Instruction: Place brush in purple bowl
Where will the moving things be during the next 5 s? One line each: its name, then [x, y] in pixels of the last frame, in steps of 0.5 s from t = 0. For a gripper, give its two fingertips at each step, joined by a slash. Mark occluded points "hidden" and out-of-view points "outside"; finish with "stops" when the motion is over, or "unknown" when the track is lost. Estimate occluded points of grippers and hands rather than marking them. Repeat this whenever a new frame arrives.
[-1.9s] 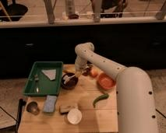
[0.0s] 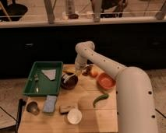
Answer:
white dish brush: [74, 74] [75, 74] [75, 73] [74, 73] [74, 73] [77, 76] [81, 78] stops
robot's right gripper: [76, 76]/[76, 75] [76, 76]/[75, 75] [75, 75]/[75, 74] [74, 75]/[74, 74] [76, 79]/[73, 71] [77, 81]/[72, 68] stops

